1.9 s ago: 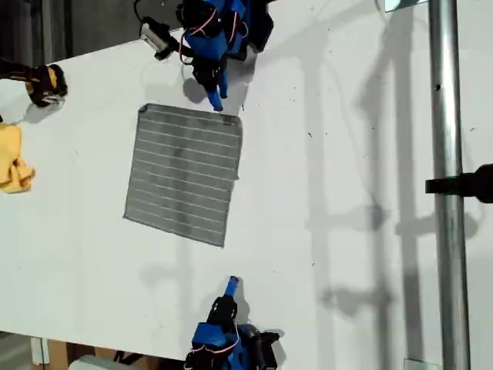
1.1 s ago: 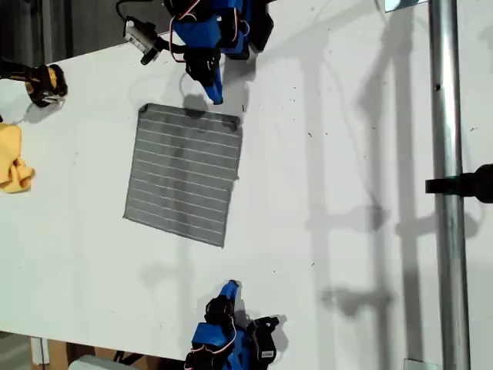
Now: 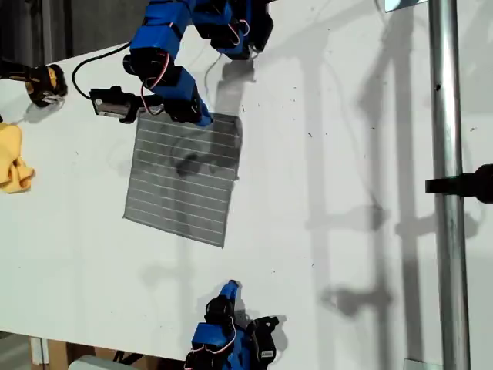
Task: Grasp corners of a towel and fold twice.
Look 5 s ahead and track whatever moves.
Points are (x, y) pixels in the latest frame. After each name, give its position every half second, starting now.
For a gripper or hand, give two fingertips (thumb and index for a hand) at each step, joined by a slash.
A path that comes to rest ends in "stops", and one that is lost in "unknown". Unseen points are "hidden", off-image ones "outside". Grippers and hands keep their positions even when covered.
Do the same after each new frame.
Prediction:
robot's left gripper: (234, 279)/(234, 280) (234, 279)/(234, 280) (234, 279)/(234, 280) (234, 279)/(234, 280) (234, 279)/(234, 280) (234, 279)/(234, 280) (234, 279)/(234, 280) (231, 281)/(231, 281) (213, 279)/(213, 279) (202, 249)/(202, 249) (198, 242)/(189, 253)
robot's right gripper: (204, 117)/(204, 117) (201, 112)/(203, 133) (207, 111)/(212, 141) (221, 112)/(225, 138) (227, 115)/(230, 139) (227, 113)/(230, 134) (227, 115)/(227, 116) (229, 118)/(229, 119) stops

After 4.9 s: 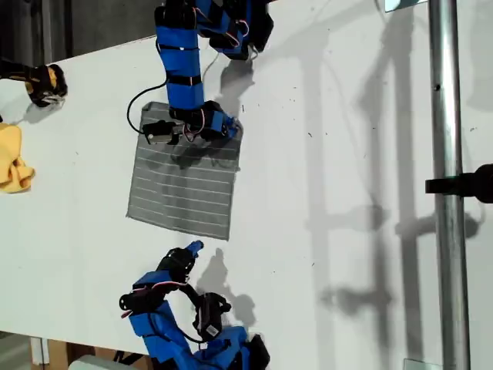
gray striped towel: (184, 170) (184, 170) (184, 170) (184, 171) (184, 172) (183, 174) (186, 176) (191, 180) (185, 175) (175, 167) (166, 160)
robot's left gripper: (198, 242)/(196, 246) (198, 242)/(185, 256) (212, 233)/(199, 246) (214, 233)/(203, 246) (217, 232)/(207, 243) (216, 233)/(215, 233) (215, 231)/(214, 231) (210, 236)/(210, 236) (183, 230)/(182, 230) (159, 215)/(159, 215) (143, 208)/(143, 208)
robot's right gripper: (230, 121)/(230, 122) (230, 121)/(230, 122) (229, 122)/(229, 122) (229, 122)/(229, 122) (228, 121)/(228, 122) (227, 123)/(227, 123) (226, 125)/(226, 125) (224, 129)/(224, 129) (196, 119)/(196, 119) (168, 108)/(168, 108) (148, 100)/(148, 100)

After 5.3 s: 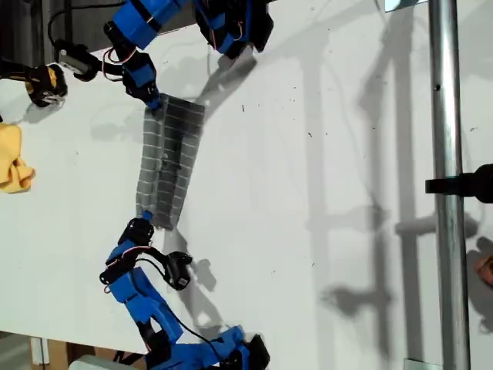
gray striped towel: (169, 159) (175, 161) (174, 166) (175, 169) (180, 167) (180, 167) (180, 167) (180, 167) (180, 167) (180, 169) (179, 173)
human hand: (478, 269)/(488, 258) (471, 275)/(488, 250) (471, 296)/(480, 239) (471, 307)/(491, 260) outside outside outside outside outside outside outside
robot's left gripper: (148, 207)/(148, 207) (168, 212)/(168, 213) (166, 218)/(164, 221) (162, 228)/(158, 235) (140, 236)/(138, 242) (154, 253)/(152, 260) (204, 278)/(202, 280) (218, 278)/(216, 279) stops
robot's right gripper: (155, 97)/(155, 97) (180, 99)/(180, 99) (197, 106)/(197, 106) (193, 104)/(194, 128) (178, 88)/(176, 114) (182, 75)/(173, 98) (213, 81)/(202, 100) (199, 94)/(197, 99) (203, 94)/(195, 119) (203, 100)/(197, 124) (194, 113)/(194, 116)

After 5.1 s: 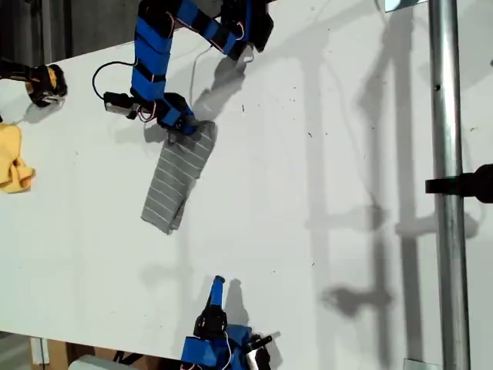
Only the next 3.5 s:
gray striped towel: (179, 173) (186, 159) (197, 146) (191, 153) (188, 158) stops
robot's left gripper: (221, 277)/(219, 278) (221, 277)/(219, 278) (221, 277)/(219, 278) (221, 277)/(219, 278) (221, 277)/(219, 278) (221, 277)/(220, 278) (226, 269)/(225, 270) (232, 268)/(231, 272)
robot's right gripper: (194, 113)/(193, 114) (197, 95)/(197, 96) (196, 100)/(196, 101) (170, 142)/(170, 142) (175, 161)/(174, 163) (151, 169)/(143, 191) (170, 117)/(169, 118) (221, 97)/(219, 101)

